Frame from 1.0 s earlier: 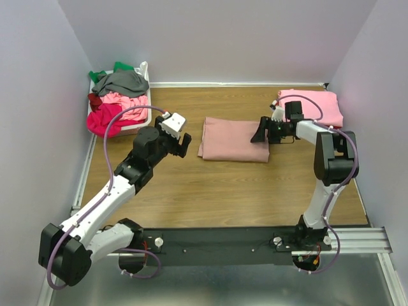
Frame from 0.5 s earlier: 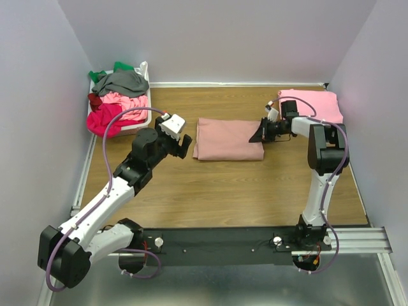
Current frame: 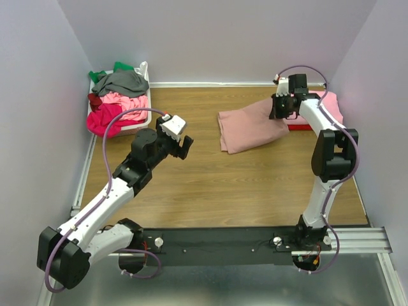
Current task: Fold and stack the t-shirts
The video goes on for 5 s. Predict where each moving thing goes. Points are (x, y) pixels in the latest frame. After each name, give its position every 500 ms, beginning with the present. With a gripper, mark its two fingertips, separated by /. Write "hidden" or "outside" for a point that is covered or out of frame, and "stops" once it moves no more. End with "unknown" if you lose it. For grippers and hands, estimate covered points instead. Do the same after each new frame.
dusty pink folded t-shirt: (252, 126) (269, 113) (280, 102) (282, 99) (283, 99) (285, 97) (288, 92) (290, 92) (292, 96) (298, 98) (302, 103)
robot's right gripper: (271, 117)/(271, 117) (285, 98)/(285, 98) (292, 89)/(292, 89) (296, 83)/(296, 83) (298, 83)/(298, 83) (299, 81)/(299, 81) (303, 76)/(303, 76) (306, 76)/(306, 76) (310, 77)/(310, 77) (322, 79)/(322, 79) (328, 86)/(328, 86)

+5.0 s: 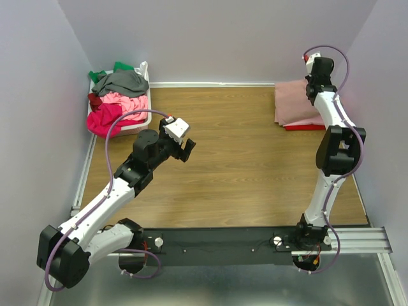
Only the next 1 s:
robot's right gripper: (328, 86)/(328, 86) (328, 90)/(343, 84) (297, 95)/(316, 86)

